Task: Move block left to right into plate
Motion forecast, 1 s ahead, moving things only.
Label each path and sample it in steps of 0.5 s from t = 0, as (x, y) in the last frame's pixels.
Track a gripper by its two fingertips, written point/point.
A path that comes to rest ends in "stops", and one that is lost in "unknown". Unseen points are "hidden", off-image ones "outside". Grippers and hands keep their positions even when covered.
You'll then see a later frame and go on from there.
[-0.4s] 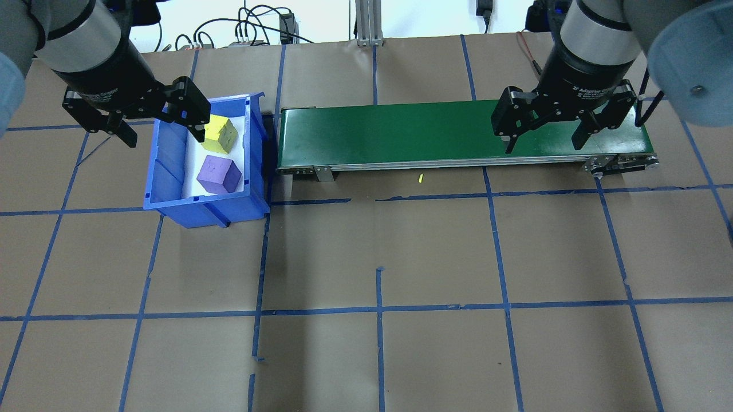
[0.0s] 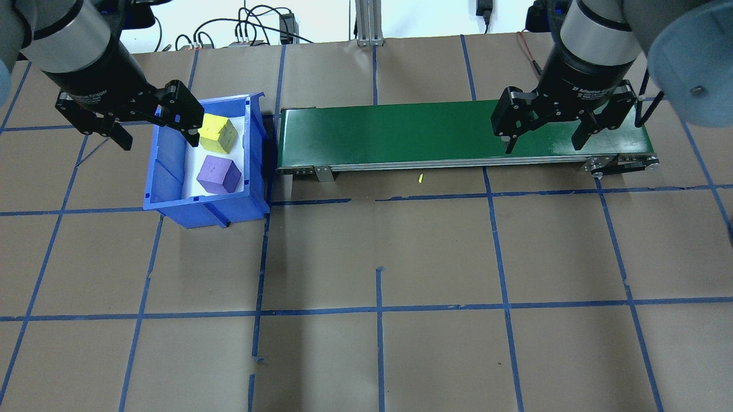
robot's left gripper: (131, 144)/(194, 141) (144, 141)/(198, 143) (172, 136)/(214, 139)

